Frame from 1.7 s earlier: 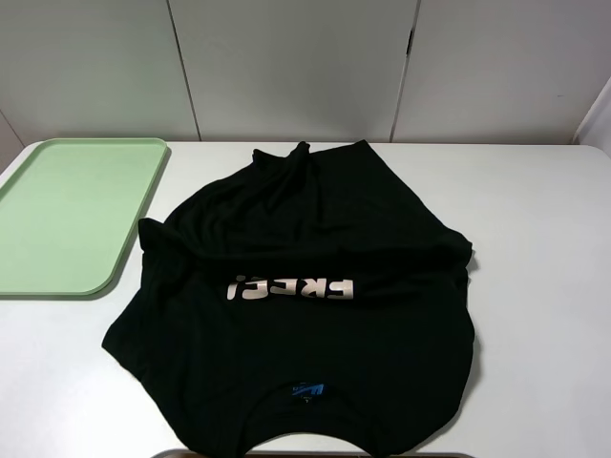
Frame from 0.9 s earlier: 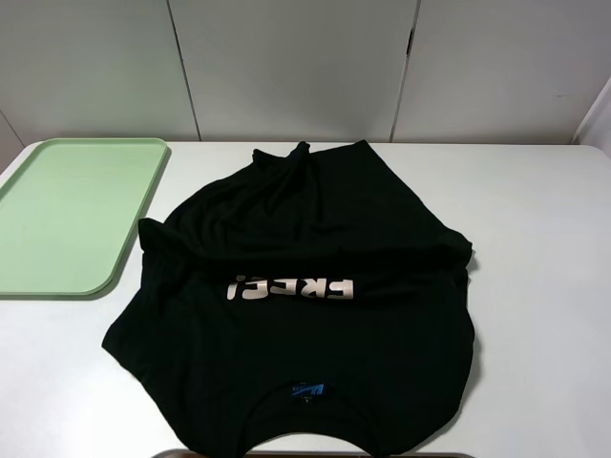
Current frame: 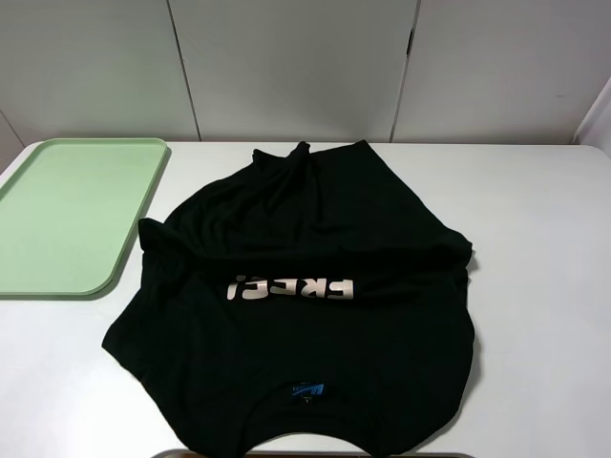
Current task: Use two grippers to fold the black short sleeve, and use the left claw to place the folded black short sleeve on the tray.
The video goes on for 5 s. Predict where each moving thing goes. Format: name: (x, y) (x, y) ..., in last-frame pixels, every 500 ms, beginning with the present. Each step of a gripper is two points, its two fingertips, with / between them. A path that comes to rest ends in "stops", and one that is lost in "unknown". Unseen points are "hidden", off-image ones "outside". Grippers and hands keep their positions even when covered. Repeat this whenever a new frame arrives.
left gripper: outside outside outside (42, 240)/(17, 158) (100, 264)/(82, 202) (123, 266)/(115, 228) (121, 260)/(120, 226) (136, 252)/(142, 217) (148, 251)/(159, 216) (154, 259)/(166, 226) (157, 261)/(168, 233)
right gripper: outside outside (505, 193)/(556, 211) (448, 235)/(489, 272) (440, 244)/(477, 274) (428, 257)/(459, 280) (419, 268)/(444, 285) (421, 270)/(449, 285) (422, 274)/(451, 286) (419, 279)/(446, 293) (419, 284)/(446, 297)

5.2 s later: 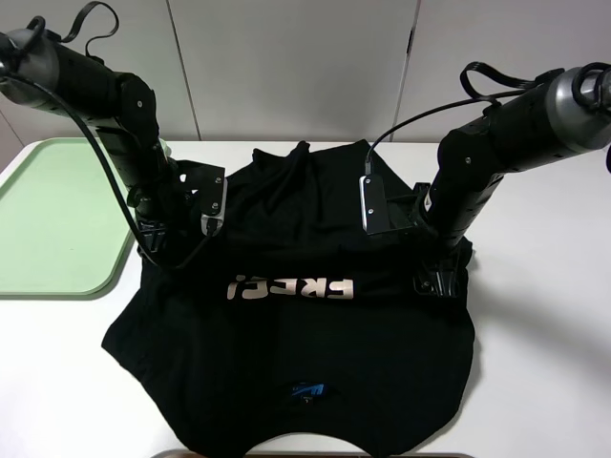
black short-sleeve shirt: (300, 302) (300, 300) (300, 297) (300, 296) (301, 284) (298, 266) (310, 225) (313, 176) (310, 131) (316, 110) (311, 105)
left gripper: (157, 264)/(167, 240) (157, 262)/(164, 245) (157, 260)/(161, 250) (157, 260)/(160, 252) (150, 243)/(156, 236) (133, 207)/(140, 199) (94, 162)/(103, 153) (50, 119)/(61, 110) (23, 95)/(33, 86) outside outside
right gripper: (419, 284)/(446, 297) (424, 287)/(444, 296) (430, 290)/(442, 294) (432, 291)/(441, 294) (439, 273)/(448, 276) (444, 242)/(455, 246) (483, 223)/(496, 227) (515, 177)/(530, 182) (542, 93)/(559, 100) (573, 30)/(593, 38) outside

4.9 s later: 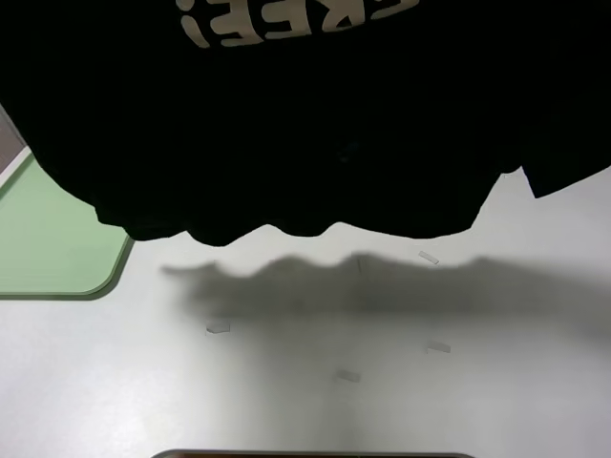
black short-sleeve shirt: (311, 100) (313, 130) (309, 157) (310, 249) (318, 259) (325, 243) (333, 227) (341, 230) (348, 238) (358, 248) (370, 258)
left gripper: outside outside outside outside outside outside (175, 178)/(183, 175) (185, 191)/(193, 187) (199, 209)/(206, 203) (212, 222)/(219, 216) (222, 227)/(229, 221)
right gripper: outside outside outside outside outside outside (468, 176)/(475, 181) (475, 190)/(483, 196) (484, 210)/(493, 216) (494, 228)/(504, 234) (506, 241)/(516, 248)

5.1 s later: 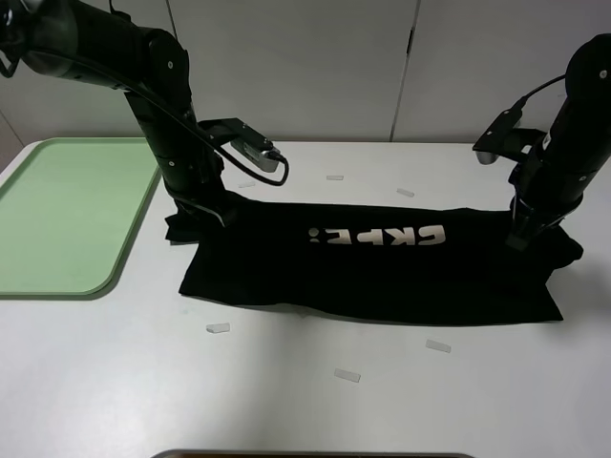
left gripper: (223, 227)/(231, 221) (202, 244)/(222, 217) (188, 216)/(223, 208) (178, 158)/(229, 189) (161, 111)/(222, 145) (97, 64)/(176, 98) (5, 62)/(105, 97) outside outside outside outside
right gripper: (509, 244)/(519, 250) (531, 246)/(558, 260) (544, 216)/(582, 224) (543, 170)/(588, 164) (523, 159)/(572, 147) (536, 147)/(592, 132) (559, 143)/(609, 129) (551, 145)/(609, 132) (548, 145)/(609, 132) stops

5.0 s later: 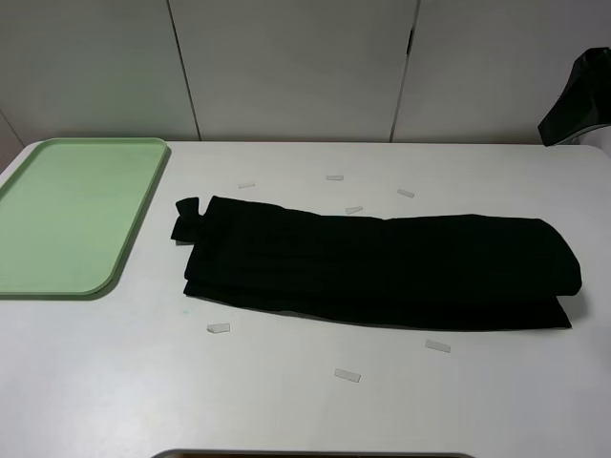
black short-sleeve shirt: (377, 266) (377, 266) (377, 266) (377, 266) (377, 267) (374, 268) (372, 268) (372, 268) (386, 264) (432, 250) (470, 238)
right gripper: (544, 144)/(609, 131) (543, 145)/(609, 131) (539, 158)/(609, 149) (537, 195)/(609, 188) (531, 231)/(602, 240) (523, 246)/(581, 270) (521, 258)/(558, 278) (526, 265)/(542, 273) (537, 248)/(548, 252) (576, 197)/(587, 201) outside

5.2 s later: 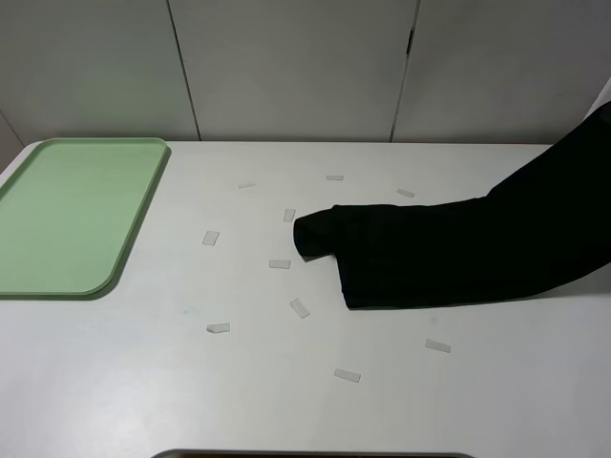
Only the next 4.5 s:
black short-sleeve shirt: (483, 236) (482, 239) (475, 241) (465, 243) (455, 247) (450, 247) stops
right gripper: outside (587, 174)/(599, 177) (558, 179)/(569, 182) (529, 180)/(542, 182) (487, 195)/(527, 186) (491, 161)/(559, 136) (533, 196)/(606, 173) (464, 209)/(527, 205) (468, 196)/(531, 181) (470, 188)/(534, 168)

